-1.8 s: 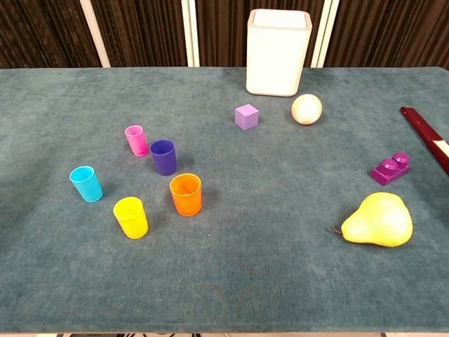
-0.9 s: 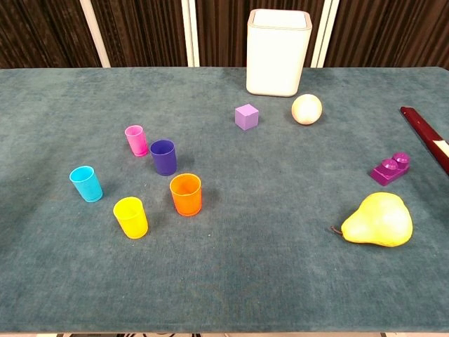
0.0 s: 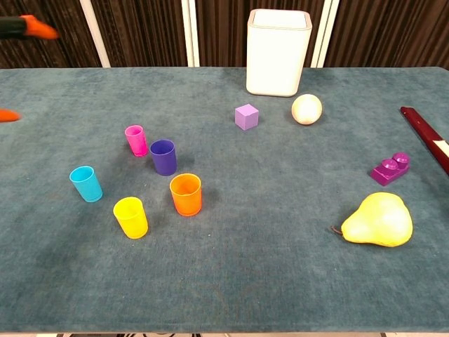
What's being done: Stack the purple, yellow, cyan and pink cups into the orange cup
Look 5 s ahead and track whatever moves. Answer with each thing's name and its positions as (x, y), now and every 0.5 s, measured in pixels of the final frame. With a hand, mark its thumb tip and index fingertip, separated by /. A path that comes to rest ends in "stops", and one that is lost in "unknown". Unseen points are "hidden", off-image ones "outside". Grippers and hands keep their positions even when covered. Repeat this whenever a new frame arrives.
purple cup: (163, 157) (163, 157) (163, 157) (163, 157) (163, 157) (168, 149) (178, 130) (177, 139) (179, 160) (185, 173) (186, 187)
left robot hand: (18, 116)/(56, 35) (123, 128)/(158, 74) (151, 163)/(182, 121) (156, 162)/(180, 133) (160, 160)/(177, 142) (162, 151)/(177, 134) (170, 131)/(187, 113) (167, 140)/(188, 122) (169, 163)/(191, 145) (175, 177)/(200, 157) (168, 175)/(207, 139)

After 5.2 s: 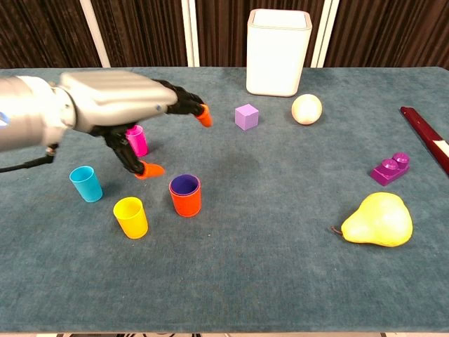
yellow cup: (131, 218) (131, 218) (131, 218) (131, 218) (129, 218) (132, 206) (163, 163) (180, 164) (177, 176) (185, 190) (186, 192)
left robot hand: (163, 171)/(209, 125) (90, 183)/(142, 143) (85, 210)/(136, 174) (92, 222)/(137, 190) (106, 223)/(138, 201) (115, 209)/(141, 194) (146, 165)/(170, 149) (165, 167)/(188, 151) (162, 180)/(185, 165) (149, 176)/(193, 137) (84, 169)/(128, 129)

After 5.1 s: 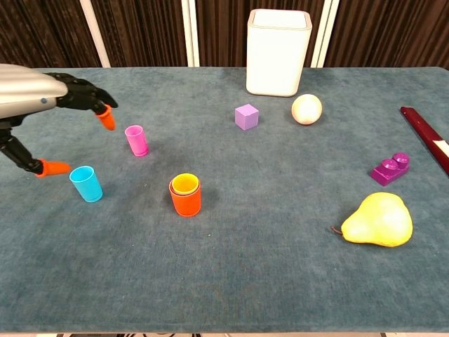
cyan cup: (86, 184) (86, 184) (86, 184) (87, 184) (93, 178) (117, 162) (158, 154) (177, 164) (183, 177) (186, 190) (185, 191)
left robot hand: (69, 168)/(112, 128) (65, 184)/(102, 151) (68, 191)/(97, 164) (70, 187)/(92, 168) (80, 178)/(98, 162) (104, 162)/(123, 144) (144, 154)/(164, 135) (163, 163)/(182, 145) (165, 174)/(191, 148) (158, 167)/(195, 124) (142, 138)/(175, 95)

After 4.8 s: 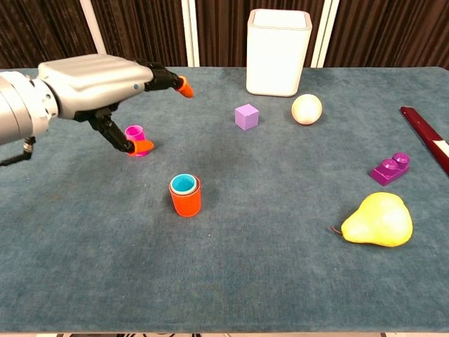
pink cup: (137, 140) (137, 140) (137, 140) (137, 140) (136, 141) (133, 140) (147, 125) (170, 131) (178, 153) (179, 168) (185, 186)
left robot hand: (152, 145)/(191, 96) (126, 127)/(152, 93) (126, 132)/(147, 104) (127, 138)/(144, 115) (130, 142)/(142, 125) (129, 141)/(139, 129) (142, 126)/(152, 113) (163, 131)/(175, 119) (169, 154)/(184, 140) (170, 168)/(186, 155) (164, 181)/(203, 136)

